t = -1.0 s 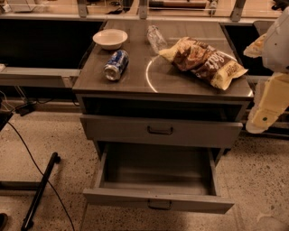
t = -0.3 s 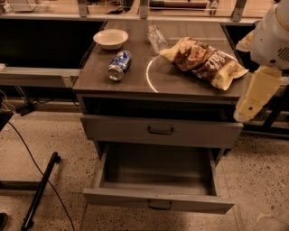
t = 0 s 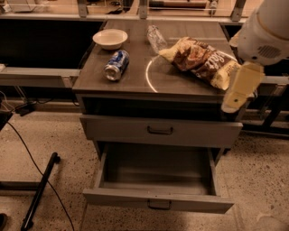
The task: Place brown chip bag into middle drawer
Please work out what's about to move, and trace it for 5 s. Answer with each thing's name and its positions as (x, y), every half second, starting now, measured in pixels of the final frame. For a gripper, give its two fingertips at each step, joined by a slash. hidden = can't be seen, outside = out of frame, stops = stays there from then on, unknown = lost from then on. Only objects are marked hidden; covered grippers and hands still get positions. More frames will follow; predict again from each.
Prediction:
brown chip bag: (203, 62) (203, 62) (203, 62) (203, 62) (203, 63) (202, 62) (200, 61) (200, 67) (206, 89) (189, 139) (178, 163)
robot gripper with yellow fingers: (228, 109)/(230, 43) (210, 100)/(221, 45) (203, 90)/(215, 49) (204, 86)/(213, 55) (204, 81)/(210, 62) (208, 75)/(212, 64) (219, 65)/(222, 55) (230, 62)/(234, 53) (242, 75)/(246, 64) (217, 121)/(218, 111) (204, 146)/(204, 136)

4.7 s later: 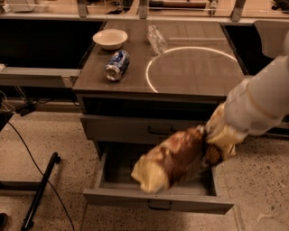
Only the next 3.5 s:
brown chip bag: (182, 158) (176, 165) (161, 178) (147, 185) (142, 176) (142, 162) (138, 168) (135, 179)
robot gripper with yellow fingers: (207, 140)/(206, 130) (203, 149)/(203, 139) (189, 166)/(191, 156) (174, 178)/(177, 170) (165, 175)/(168, 167) (162, 160)/(165, 154) (156, 165)/(159, 159) (152, 175)/(154, 168)

